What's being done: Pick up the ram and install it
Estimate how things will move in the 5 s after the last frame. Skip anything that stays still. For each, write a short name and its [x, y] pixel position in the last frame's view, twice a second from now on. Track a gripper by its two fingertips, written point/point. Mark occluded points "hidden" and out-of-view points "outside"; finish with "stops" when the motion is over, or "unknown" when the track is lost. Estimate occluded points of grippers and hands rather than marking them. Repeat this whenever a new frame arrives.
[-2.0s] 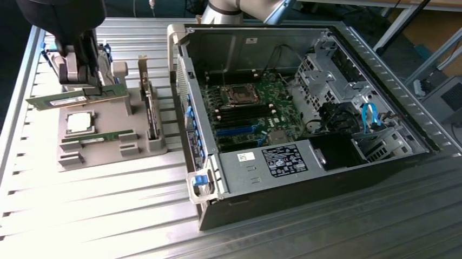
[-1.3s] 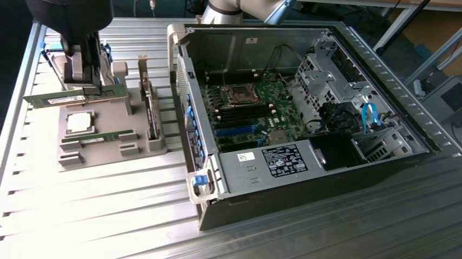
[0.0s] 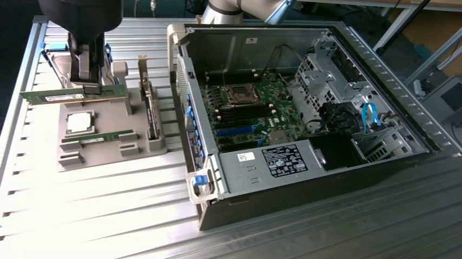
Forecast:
green RAM stick: [74, 94] [81, 94] [92, 93] [108, 92] [117, 91] [127, 90] [138, 89] [150, 88] [162, 87] [173, 86] [185, 86]
black robot gripper: [92, 94]/[92, 89] [99, 93]/[98, 89] [110, 92]/[109, 88] [125, 91]/[124, 86] [135, 90]/[134, 85] [144, 89]/[144, 85] [155, 88]/[155, 84] [167, 87]/[166, 83] [178, 86]/[178, 82] [190, 85]/[189, 81] [200, 84]/[199, 80]

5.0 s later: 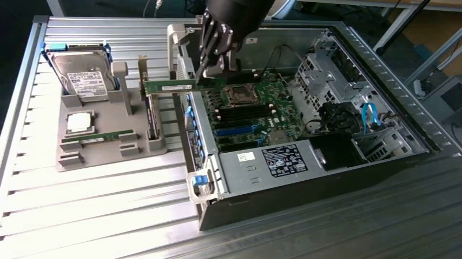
green RAM stick: [185, 86] [201, 84] [217, 83] [229, 82] [241, 81] [249, 80] [256, 79] [263, 79] [263, 77] [262, 75] [260, 72]
black robot gripper: [200, 84]/[199, 80] [215, 83]/[215, 79] [229, 82]/[229, 77] [242, 81]/[241, 77] [255, 80]/[254, 76] [262, 79]/[262, 75] [269, 79]/[268, 75] [276, 79]/[275, 74] [276, 77]/[275, 72] [275, 74]/[274, 70] [273, 72]/[272, 68]

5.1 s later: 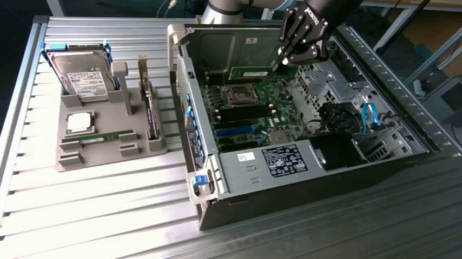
green RAM stick: [260, 72] [259, 71] [262, 71] [268, 70] [269, 70] [269, 70] [267, 73] [266, 76] [264, 81] [262, 86] [260, 92]
black robot gripper: [273, 71]/[272, 68] [272, 71]/[272, 67] [275, 70]/[274, 67] [280, 70]/[279, 67] [281, 70]/[280, 67] [281, 70]/[280, 67] [280, 72]/[279, 69] [279, 76]/[278, 72] [276, 81]/[276, 77] [274, 86]/[273, 83] [272, 91]/[271, 88]

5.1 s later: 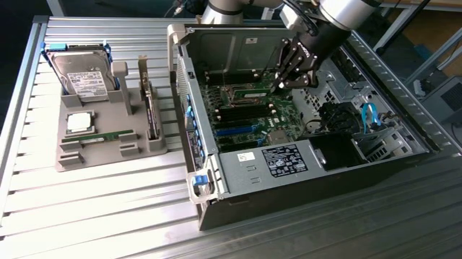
green RAM stick: [259, 93] [257, 97] [256, 100] [255, 103] [254, 105] [253, 105] [253, 103] [252, 101] [250, 98] stops
black robot gripper: [271, 92]/[271, 89] [269, 97]/[269, 93] [268, 100]/[267, 96] [267, 102]/[266, 99] [266, 104]/[265, 101] [265, 104]/[265, 101] [265, 103]/[264, 100] [263, 101]/[262, 98] [261, 98]/[261, 95] stops

